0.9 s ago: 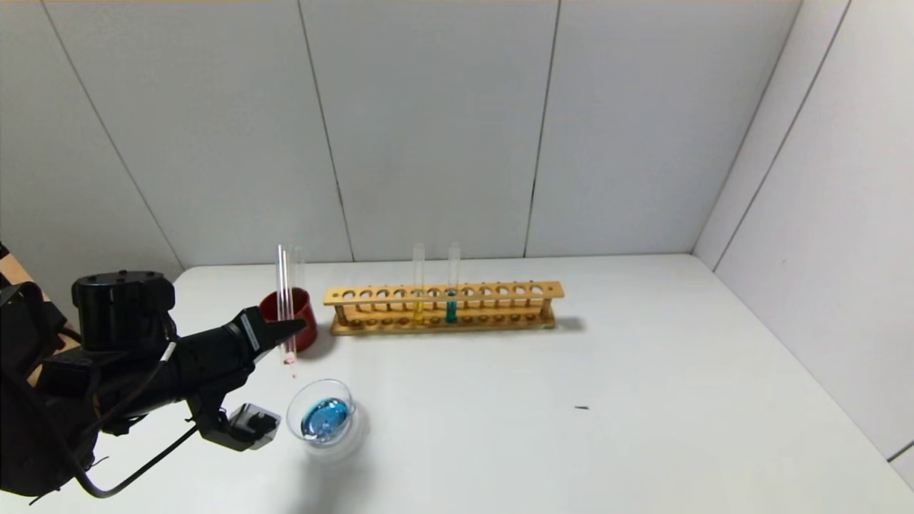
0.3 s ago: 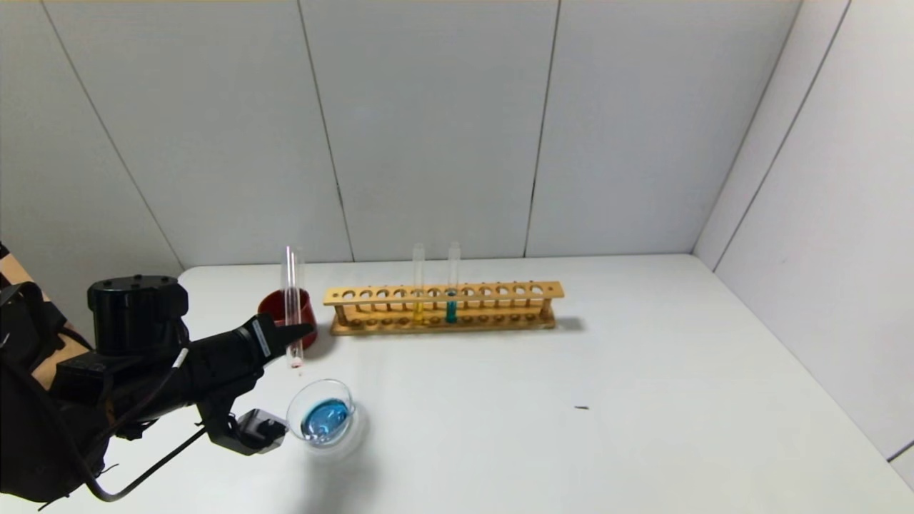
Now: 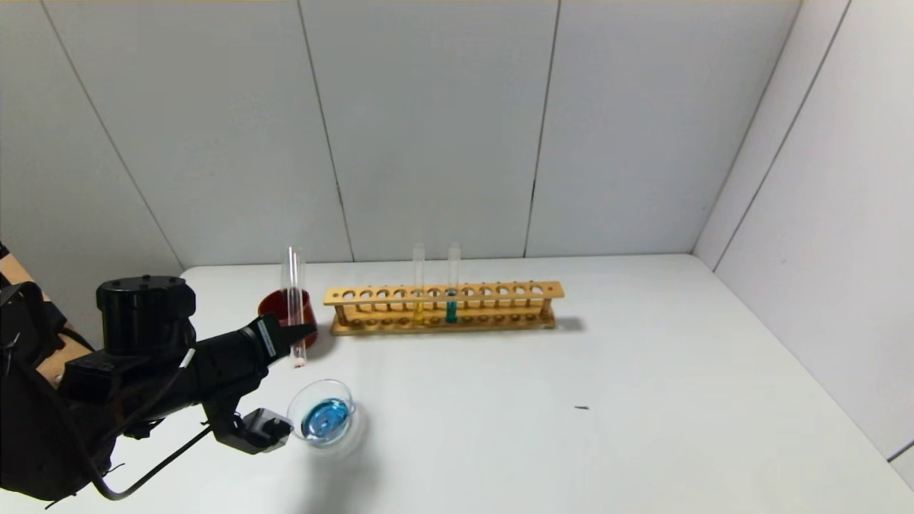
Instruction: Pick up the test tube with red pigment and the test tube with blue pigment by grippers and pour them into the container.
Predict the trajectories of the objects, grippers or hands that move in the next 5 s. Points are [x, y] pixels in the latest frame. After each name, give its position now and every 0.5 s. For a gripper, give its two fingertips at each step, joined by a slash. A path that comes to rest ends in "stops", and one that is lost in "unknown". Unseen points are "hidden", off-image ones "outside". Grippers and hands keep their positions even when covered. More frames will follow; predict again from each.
clear test tube with red pigment residue: [296, 307] [304, 297] [300, 294] [296, 285] [258, 208] hidden [235, 272] [244, 280] [254, 290] [263, 299] [272, 309]
robot's left gripper: [310, 327]/[304, 331] [319, 318]/[312, 322] [316, 317]/[309, 320] [315, 313]/[308, 317] [277, 208]/[277, 219] [193, 215]/[204, 225] [238, 250]/[251, 253] [240, 252]/[252, 253] [247, 255]/[258, 256] [261, 275]/[271, 276] [255, 277]/[280, 280]

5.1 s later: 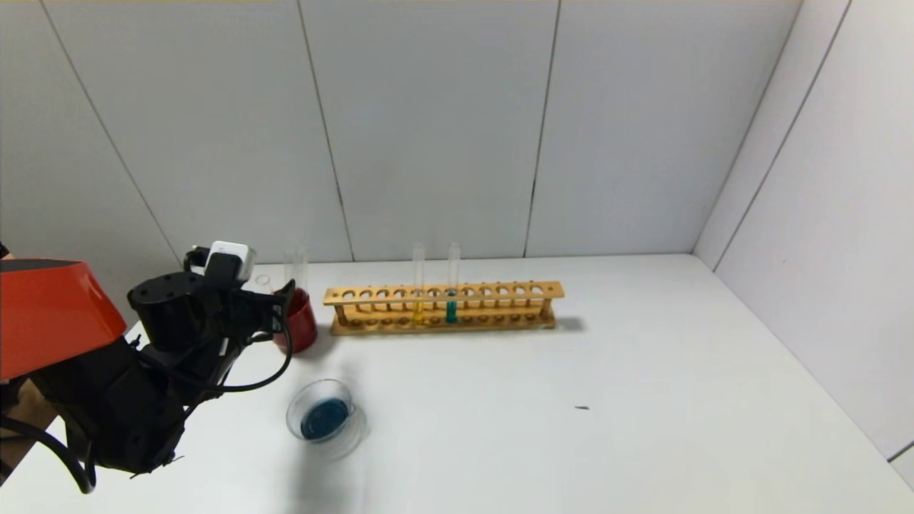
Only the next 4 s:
robot's left gripper: [249, 276]/[286, 280] [234, 248]/[299, 260] [231, 223]/[299, 237] [197, 182]/[275, 200] [62, 176]/[175, 202] outside outside outside outside

